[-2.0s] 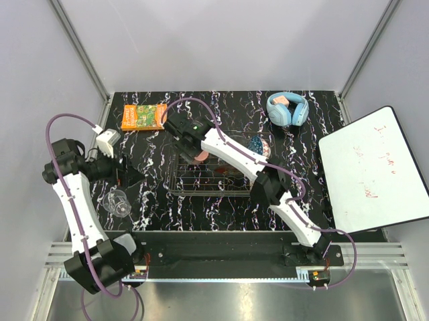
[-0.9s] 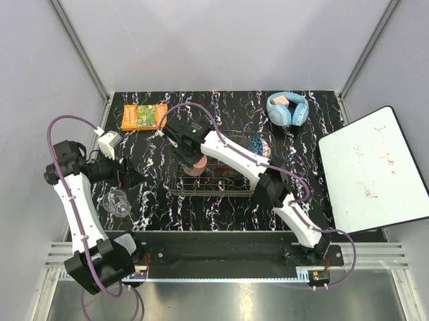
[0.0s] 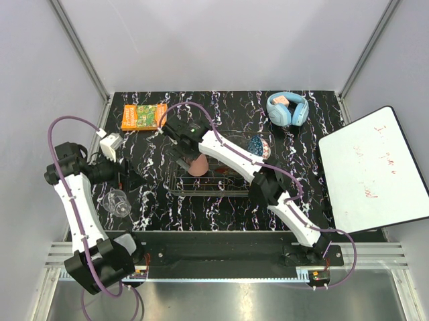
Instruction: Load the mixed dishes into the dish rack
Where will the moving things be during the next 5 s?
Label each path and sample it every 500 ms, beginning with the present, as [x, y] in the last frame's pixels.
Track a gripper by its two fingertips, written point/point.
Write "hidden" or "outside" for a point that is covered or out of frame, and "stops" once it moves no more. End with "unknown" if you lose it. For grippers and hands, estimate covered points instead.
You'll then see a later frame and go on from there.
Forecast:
clear drinking glass: [117, 203] [117, 203] [117, 203] [117, 203] [117, 203] [121, 202] [123, 193] [123, 176] [123, 158] [153, 140] [169, 147]
robot's left gripper: [132, 174]/[148, 181] [130, 175]/[146, 183] [103, 177]/[125, 191] [109, 208]/[128, 220] [115, 213]/[131, 223] [110, 201]/[128, 214] [118, 194]/[134, 205] [125, 199]/[132, 203] [127, 171]/[129, 172] [155, 150]/[156, 150] [172, 156]/[172, 156]
robot's right gripper: [189, 165]/[204, 148] [189, 156]/[204, 139] [185, 137]/[204, 120] [194, 139]/[217, 122] [191, 157]/[210, 142] [188, 160]/[207, 145] [187, 160]/[206, 145] [189, 160]/[207, 146] [192, 162]/[212, 149] [188, 167]/[207, 156] [185, 150]/[195, 150]

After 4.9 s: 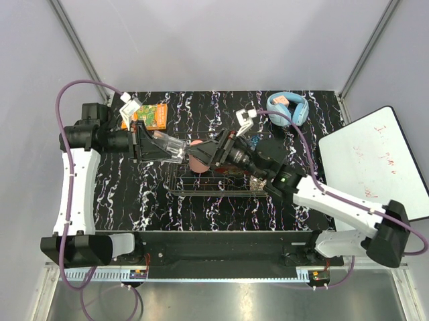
clear drinking glass: [169, 146] [172, 150] [172, 150] [173, 151] [174, 152] [173, 151] [173, 153] [179, 154] [192, 165] [194, 172] [194, 177]
robot's left gripper: [172, 155]/[172, 155] [175, 159]/[175, 160] [175, 159]/[175, 160] [175, 159]/[175, 160] [177, 159]/[177, 159] [177, 158]/[177, 159] [176, 154]/[175, 159] [141, 131]/[147, 140] [137, 140]/[139, 139] [118, 151]/[138, 150] [111, 165]/[133, 164]
robot's right gripper: [187, 149]/[197, 148] [181, 147]/[189, 148] [176, 144]/[177, 149] [174, 145]/[174, 152] [179, 146]/[177, 154] [180, 148]/[179, 155] [180, 152]/[180, 158] [182, 150]/[194, 151] [193, 167]/[209, 162] [188, 171]/[204, 164] [187, 176]/[202, 168]

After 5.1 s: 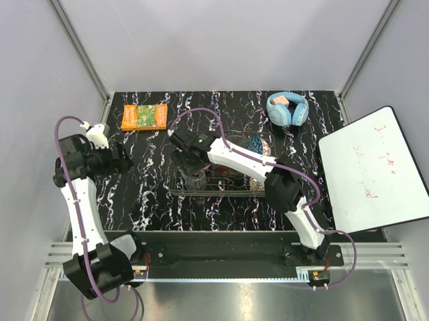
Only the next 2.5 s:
robot's left gripper: [111, 165]/[133, 164] [112, 167]/[134, 166] [113, 168]/[135, 167] [113, 167]/[135, 167] [115, 167]/[137, 168] [133, 162]/[155, 168]
robot's right gripper: [187, 176]/[201, 168] [182, 177]/[196, 167] [180, 180]/[198, 167] [182, 183]/[200, 169] [188, 172]/[209, 156] [247, 167]/[272, 160]

